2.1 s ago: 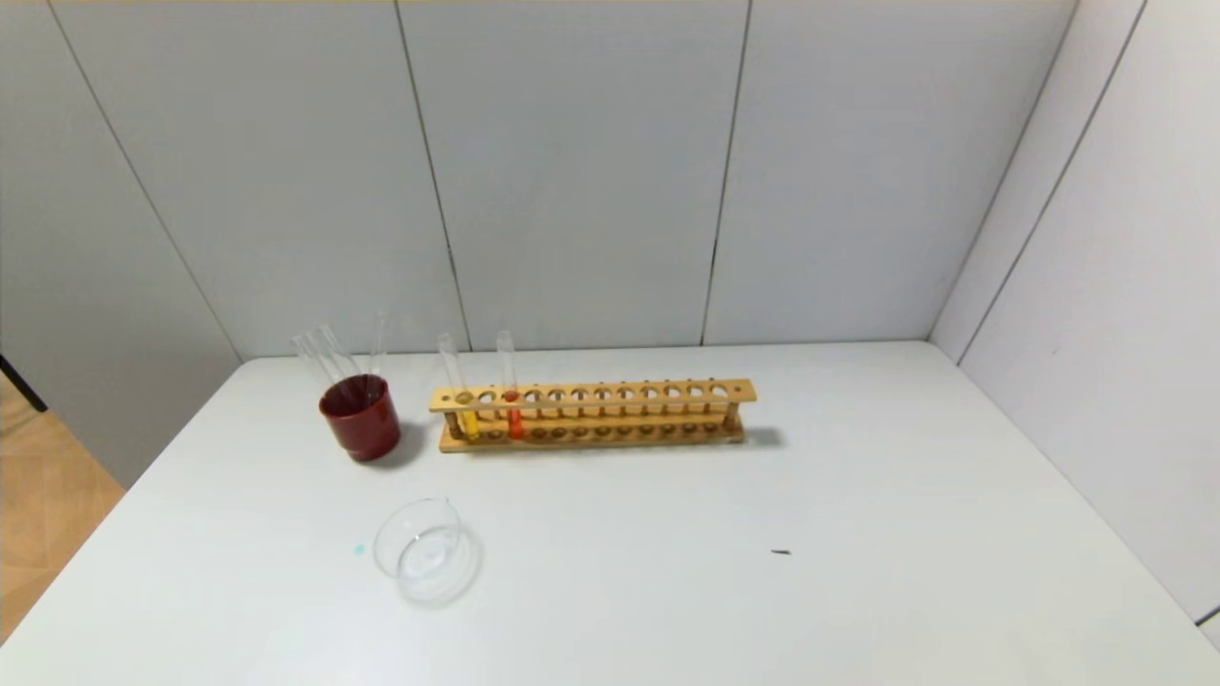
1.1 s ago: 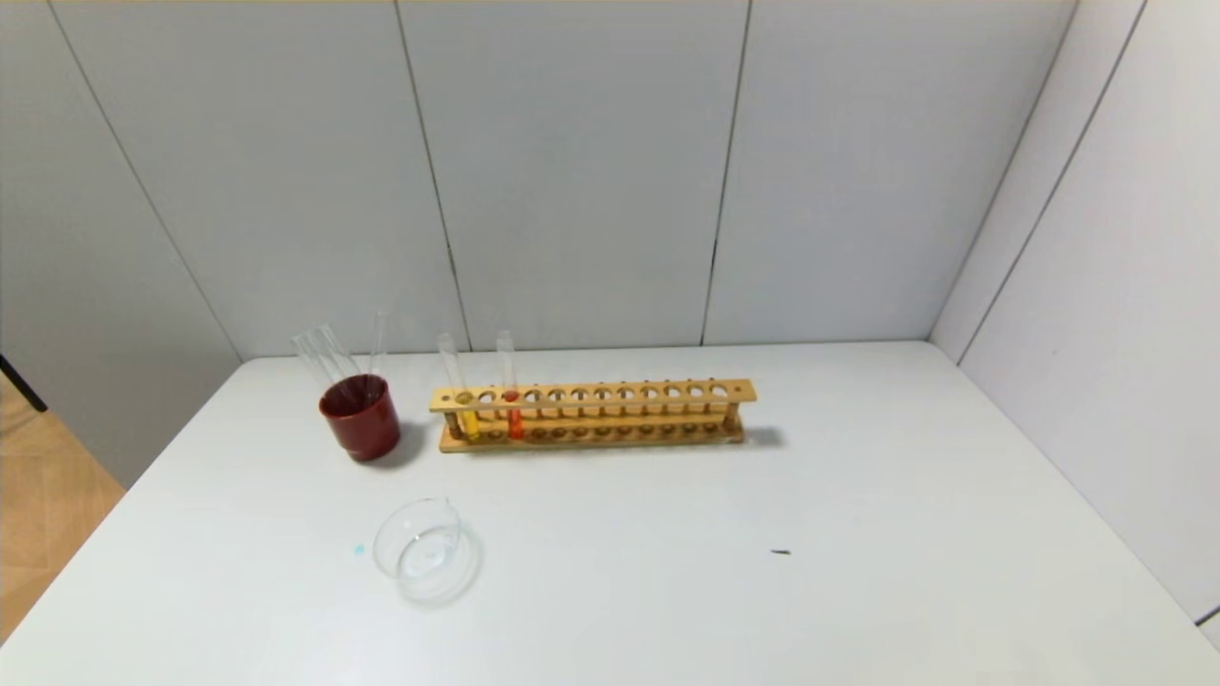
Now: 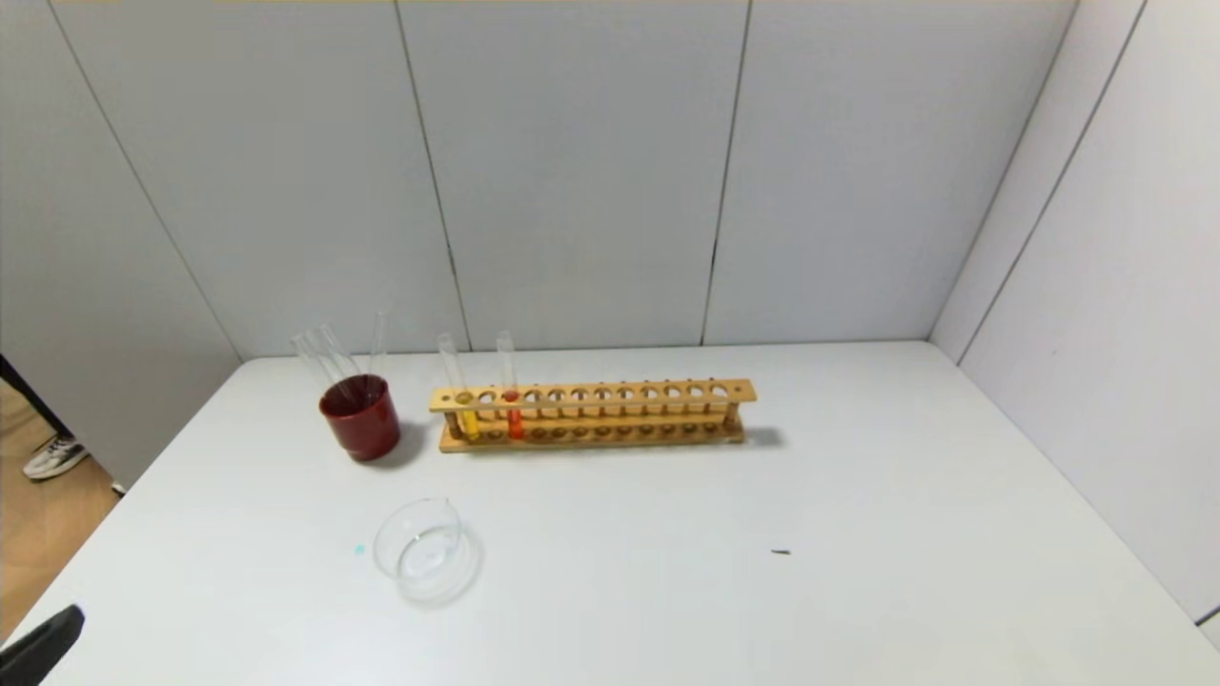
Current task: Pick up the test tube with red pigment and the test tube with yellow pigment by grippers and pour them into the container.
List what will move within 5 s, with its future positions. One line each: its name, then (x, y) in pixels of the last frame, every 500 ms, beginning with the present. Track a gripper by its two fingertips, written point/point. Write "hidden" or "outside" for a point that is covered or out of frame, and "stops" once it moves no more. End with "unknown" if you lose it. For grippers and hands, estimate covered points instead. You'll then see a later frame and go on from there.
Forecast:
test tube with yellow pigment: (459, 387) (459, 387) (459, 387) (459, 387) (459, 387) (459, 387) (458, 387) (457, 386) (457, 385) (452, 367) (442, 337)
robot's left gripper: outside/(63, 624) (144, 414)/(249, 440) (298, 381)/(386, 399) (366, 368)/(444, 382) (392, 367)/(466, 380) (411, 359)/(481, 370) (417, 357)/(476, 365) (444, 361)/(455, 363) (448, 362)/(458, 363) (446, 347)/(457, 349) (432, 317)/(444, 318)

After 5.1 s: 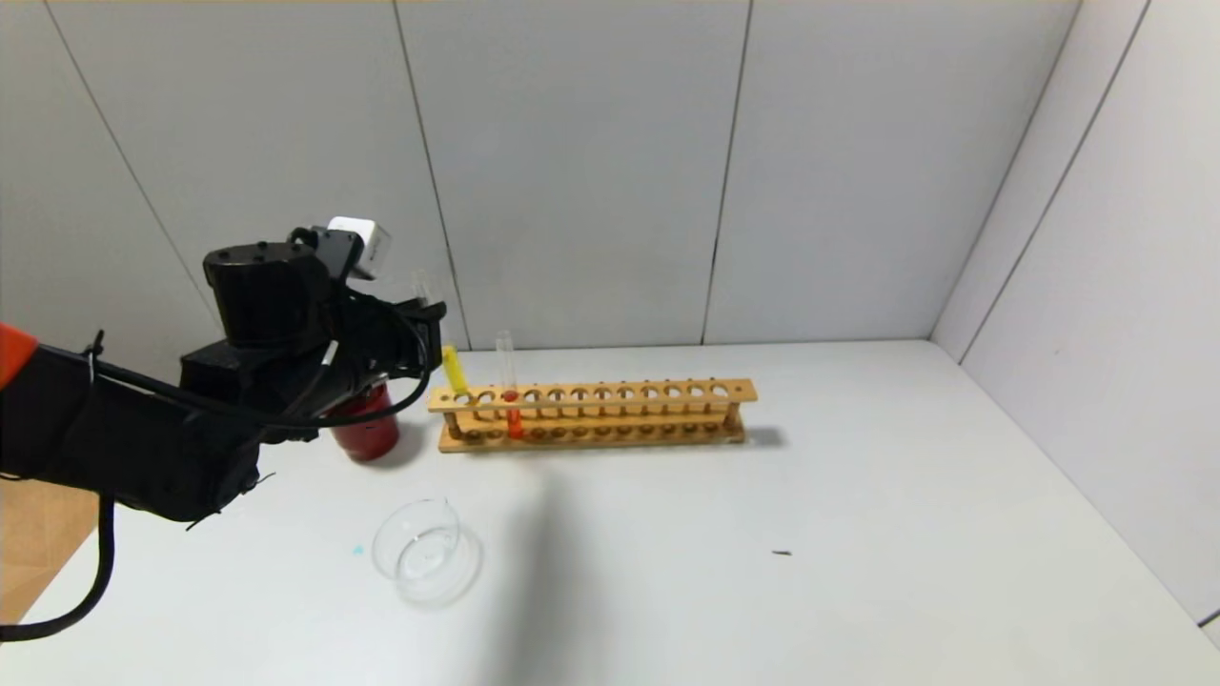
test tube with yellow pigment: (440, 333) (417, 302) (355, 352) (275, 481) (231, 579) (268, 583) (290, 578) (291, 581) (289, 576) stops
robot's left gripper: (430, 311)/(442, 313) (409, 270)/(422, 272) (350, 304)/(363, 309) (285, 423)/(298, 432) (254, 543)/(265, 556) (300, 535)/(309, 549) (353, 511)/(361, 522) (348, 526)/(354, 537) stops

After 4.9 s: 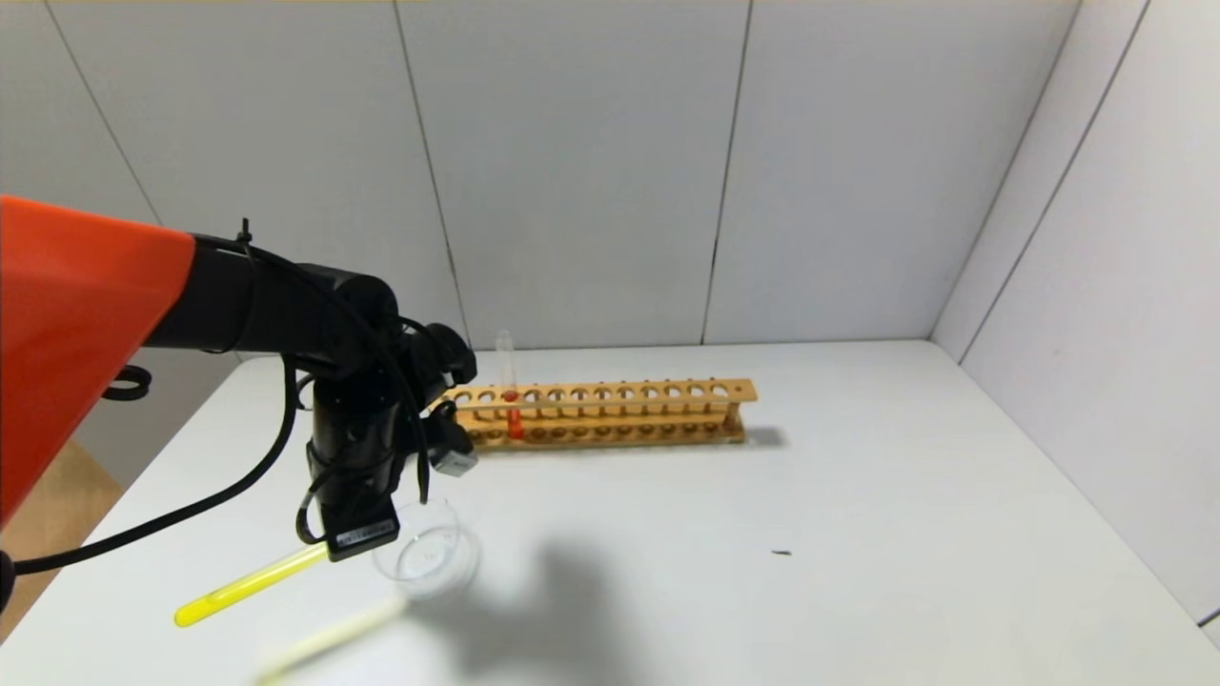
test tube with yellow pigment: (290, 568) (292, 568) (280, 568) (276, 563) (273, 547) (279, 531) (292, 521) (306, 519) stops
robot's left gripper: (350, 530)/(354, 543) (351, 532)/(354, 544) (340, 534)/(343, 547) (338, 532)/(340, 545) (342, 518)/(344, 531) (347, 522)/(348, 534) (364, 518)/(365, 531) (372, 519)/(372, 532) stops

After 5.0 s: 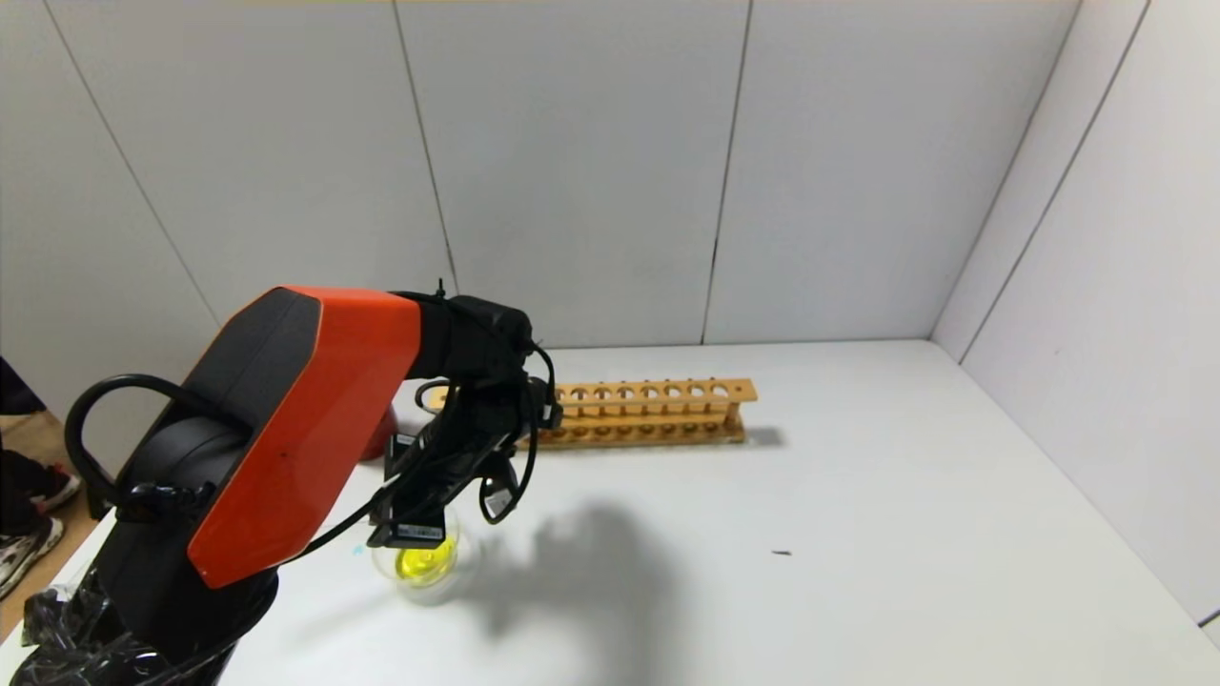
test tube with yellow pigment: (315, 520) (298, 515) (268, 485) (293, 441) (332, 371) (323, 312) (319, 302) (334, 326) (340, 353) (345, 371) (345, 379)
robot's left gripper: (378, 525)/(378, 538) (374, 506)/(376, 519) (317, 448)/(323, 460) (328, 382)/(340, 390) (349, 324)/(362, 327) (308, 270)/(323, 270) (302, 269)/(316, 267) (317, 289)/(330, 287) (328, 319)/(340, 316) (328, 337)/(340, 335) (311, 337)/(356, 329)

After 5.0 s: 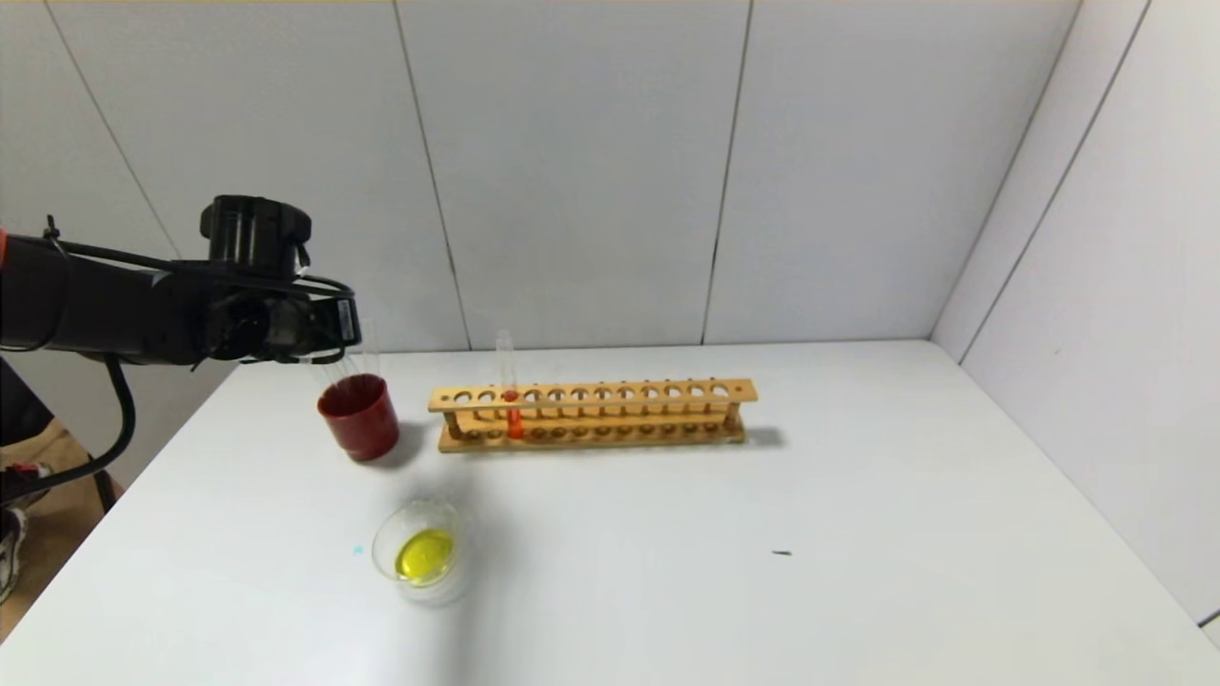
robot's left gripper: (311, 337)/(356, 329) (309, 330)/(396, 322) (359, 334)/(447, 330) (429, 344)/(515, 347) (484, 362)/(564, 369) (487, 355)/(565, 361) (477, 340)/(553, 344) (493, 347)/(533, 349) (505, 352)/(517, 353) (505, 350)/(517, 351) (508, 337)/(520, 338)

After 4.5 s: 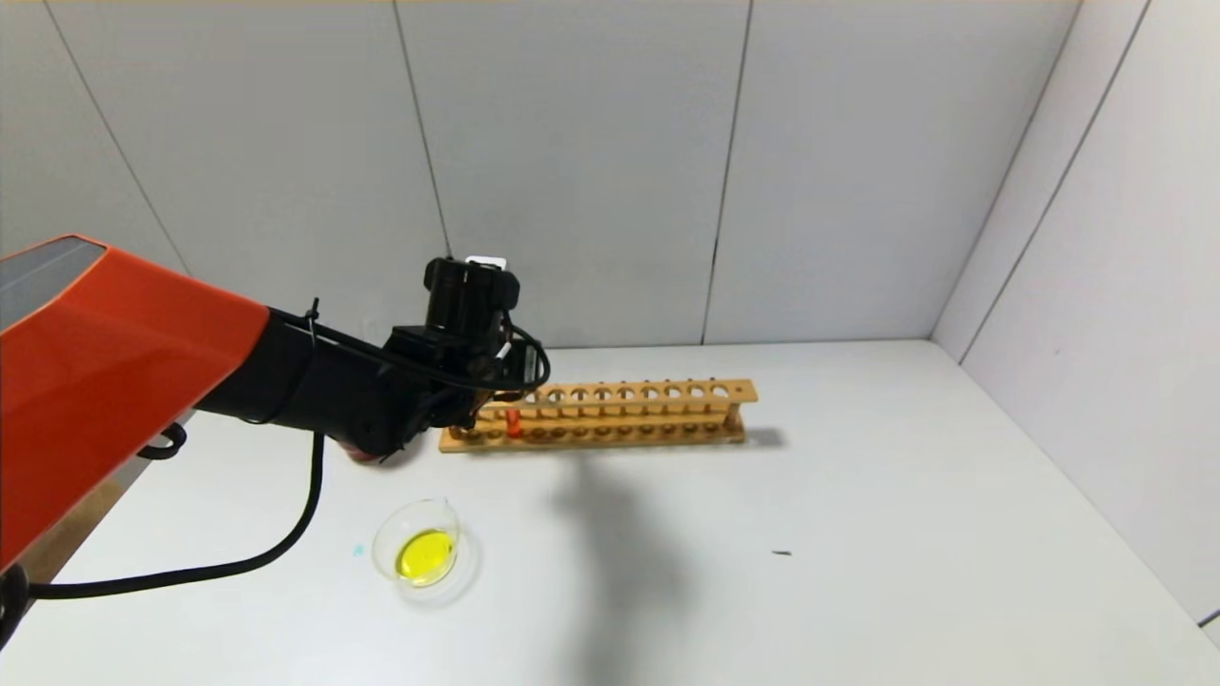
test tube with red pigment: (509, 383) (507, 365) (505, 347) (497, 329) (474, 328) (409, 392) (344, 478) (309, 514) (305, 528) (303, 540) (301, 550)
robot's left gripper: (504, 351)/(516, 352) (508, 338)/(520, 339) (511, 316)/(524, 317) (501, 289)/(515, 291) (475, 286)/(490, 288) (408, 350)/(423, 355) (357, 432)/(370, 441) (339, 474)/(349, 486) (345, 498)/(351, 511) (357, 502)/(362, 516) (361, 512)/(365, 525)

